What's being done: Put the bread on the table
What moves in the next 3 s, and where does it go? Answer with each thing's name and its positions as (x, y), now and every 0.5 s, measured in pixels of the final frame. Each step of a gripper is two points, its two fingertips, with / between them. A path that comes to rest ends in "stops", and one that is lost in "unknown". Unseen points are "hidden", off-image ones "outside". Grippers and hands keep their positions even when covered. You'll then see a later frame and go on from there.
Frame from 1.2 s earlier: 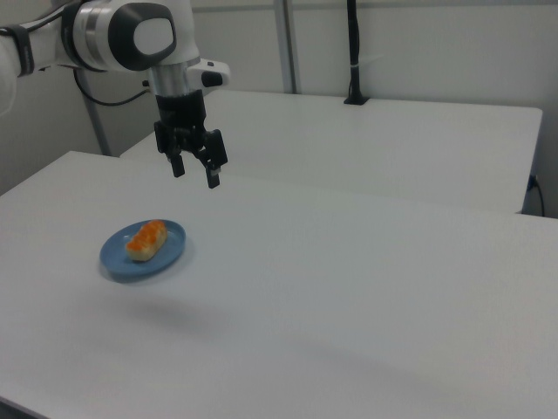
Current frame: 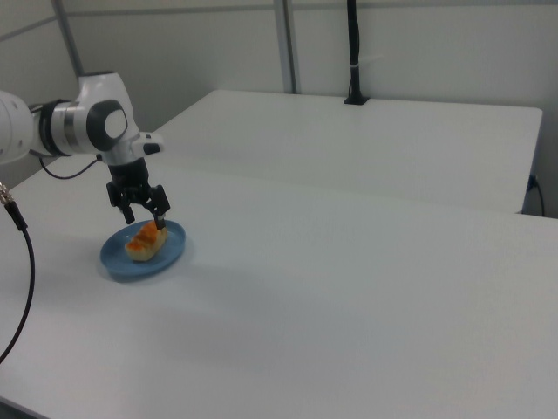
bread roll: (146, 240) (148, 241) (153, 236) (160, 230) (182, 268) (203, 306) (208, 316)
gripper: (160, 228)/(132, 223) (158, 242)/(136, 238) (150, 236)/(144, 235) (163, 229)/(157, 228) (205, 299)/(197, 298) (222, 303)/(194, 302) (212, 210)/(175, 205)

